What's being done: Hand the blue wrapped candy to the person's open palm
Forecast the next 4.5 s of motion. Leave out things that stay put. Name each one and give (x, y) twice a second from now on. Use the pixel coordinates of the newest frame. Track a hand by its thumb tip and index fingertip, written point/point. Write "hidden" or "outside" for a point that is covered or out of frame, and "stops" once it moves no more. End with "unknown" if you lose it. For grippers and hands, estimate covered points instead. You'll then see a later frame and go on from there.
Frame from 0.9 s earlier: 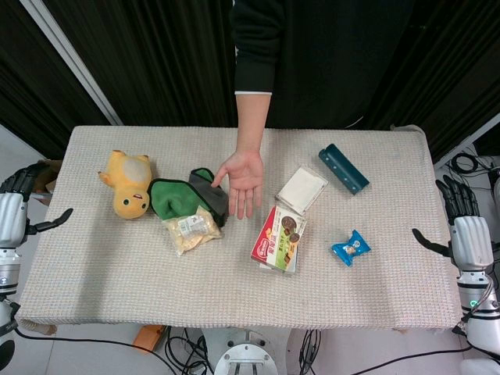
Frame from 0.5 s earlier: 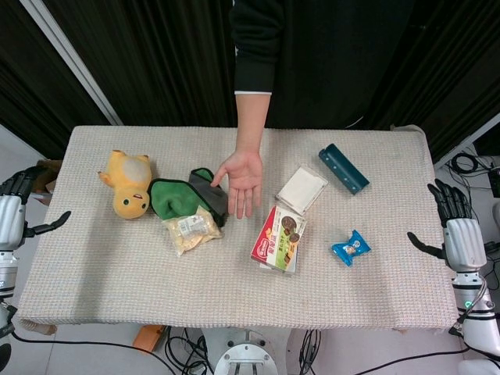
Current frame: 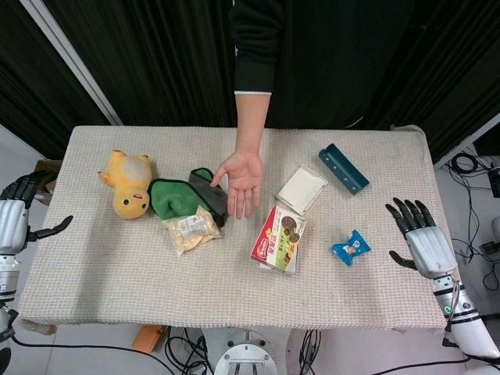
blue wrapped candy: (351, 248) (351, 248) (352, 249) (356, 252) (348, 225) (302, 190) (269, 183) (255, 184) stops
left robot hand: (73, 217)/(52, 173) (73, 217)/(52, 173) (72, 217)/(52, 173) (71, 218)/(51, 173) (70, 218)/(49, 174) (69, 218)/(48, 174) (70, 218)/(49, 173) (69, 219)/(48, 175) (64, 234)/(43, 189) (52, 272)/(35, 227)
right robot hand: (390, 252)/(386, 205) (360, 266)/(343, 227) (353, 263)/(342, 237) (353, 261)/(346, 240) (345, 234)/(340, 212) (300, 200)/(297, 176) (266, 193)/(264, 169) (259, 195)/(250, 152) (320, 211)/(318, 160) (406, 263)/(418, 213)
human hand: (212, 186)/(230, 215) (211, 185)/(230, 214) (211, 185)/(230, 214) (212, 186)/(231, 215) (213, 186)/(232, 215) (218, 188)/(237, 216) (225, 190)/(244, 216) stops

